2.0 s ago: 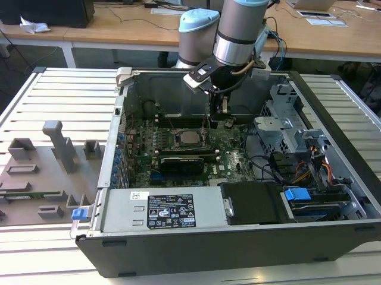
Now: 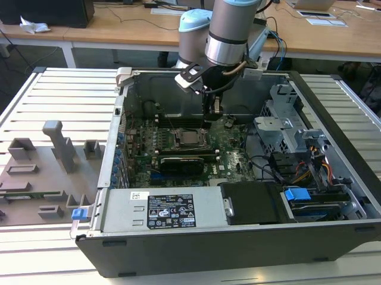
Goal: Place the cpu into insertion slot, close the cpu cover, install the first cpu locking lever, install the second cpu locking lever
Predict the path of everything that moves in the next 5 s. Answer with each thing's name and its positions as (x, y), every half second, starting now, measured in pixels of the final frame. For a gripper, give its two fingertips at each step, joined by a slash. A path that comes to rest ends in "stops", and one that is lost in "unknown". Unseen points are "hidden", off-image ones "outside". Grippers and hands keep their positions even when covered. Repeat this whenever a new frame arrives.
metal CPU locking lever: (202, 134) (201, 134) (200, 134) (199, 135) (196, 136) (194, 138) (192, 139) (190, 140) (189, 142) stops
gripper: (205, 128)/(205, 127) (203, 128)/(202, 128) (200, 128)/(200, 128) (197, 128)/(197, 128) (193, 130)/(193, 130) (187, 133)/(187, 132) (183, 134)/(183, 134) (180, 136)/(180, 135) (178, 136)/(178, 136) (178, 137)/(178, 137) (181, 137)/(181, 137)

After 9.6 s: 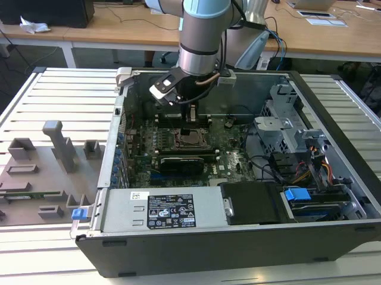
gripper: (185, 134)/(185, 134) (185, 137)/(185, 137) (188, 138)/(188, 138) (189, 138)/(189, 137) (189, 136)/(189, 136) (189, 134)/(189, 134) (190, 130)/(190, 129) (190, 124)/(190, 124) (191, 116)/(191, 116) stops

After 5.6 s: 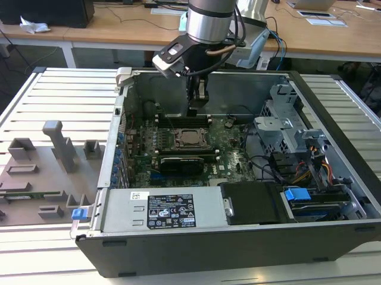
gripper: (191, 116)/(191, 115) (193, 116)/(193, 116) (198, 116)/(198, 116) (199, 116)/(199, 116) (200, 116)/(200, 116) (201, 115)/(201, 115) (202, 115)/(202, 115) stops

